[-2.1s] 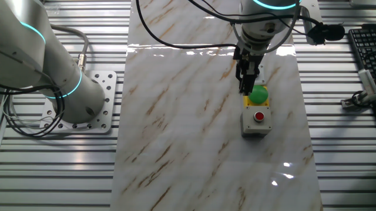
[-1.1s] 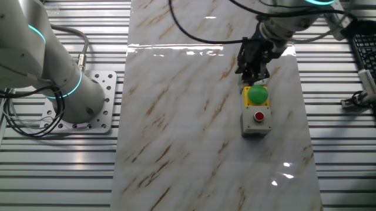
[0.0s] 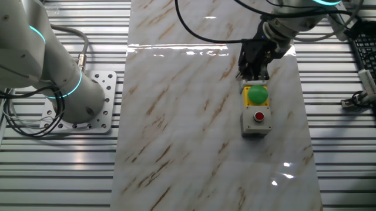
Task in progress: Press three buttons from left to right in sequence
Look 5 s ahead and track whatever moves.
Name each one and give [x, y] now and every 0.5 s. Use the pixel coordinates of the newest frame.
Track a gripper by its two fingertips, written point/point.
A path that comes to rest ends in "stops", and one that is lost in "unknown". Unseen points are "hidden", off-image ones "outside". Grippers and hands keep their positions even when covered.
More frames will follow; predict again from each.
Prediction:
gripper: [239, 79]/[239, 79] [238, 81]/[238, 81] [237, 87]/[237, 87] [236, 98]/[236, 98] [238, 107]/[238, 107] [240, 110]/[240, 110] [231, 110]/[231, 110] [226, 111]/[226, 111] [237, 112]/[237, 112] [247, 113]/[247, 113] [256, 111]/[256, 111]

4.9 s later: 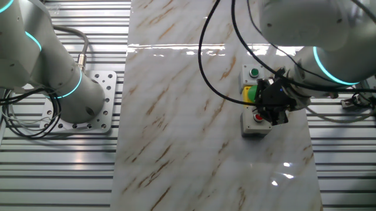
gripper: [255, 112]/[255, 112] [261, 110]/[261, 110] stops

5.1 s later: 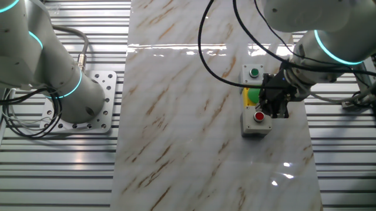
gripper: [259, 110]/[259, 110] [260, 110]/[260, 110] [259, 110]/[259, 110] [258, 110]/[258, 110] [259, 110]/[259, 110] [262, 112]/[262, 112] [264, 114]/[264, 114] stops

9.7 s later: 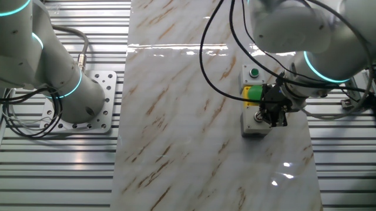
gripper: [260, 117]/[260, 117] [263, 115]/[263, 115] [264, 113]/[264, 113] [266, 109]/[266, 109] [266, 102]/[266, 102] [267, 99]/[267, 99] [269, 97]/[269, 97] [269, 97]/[269, 97] [268, 97]/[268, 97] [271, 96]/[271, 96] [267, 98]/[267, 98]

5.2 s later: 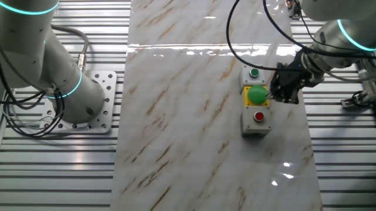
gripper: [268, 98]/[268, 98] [267, 98]/[267, 98] [267, 98]/[267, 98] [269, 98]/[269, 98] [266, 98]/[266, 98] [267, 98]/[267, 98] [265, 93]/[265, 93] [262, 94]/[262, 94] [260, 94]/[260, 94] [260, 95]/[260, 95] [262, 92]/[262, 92]

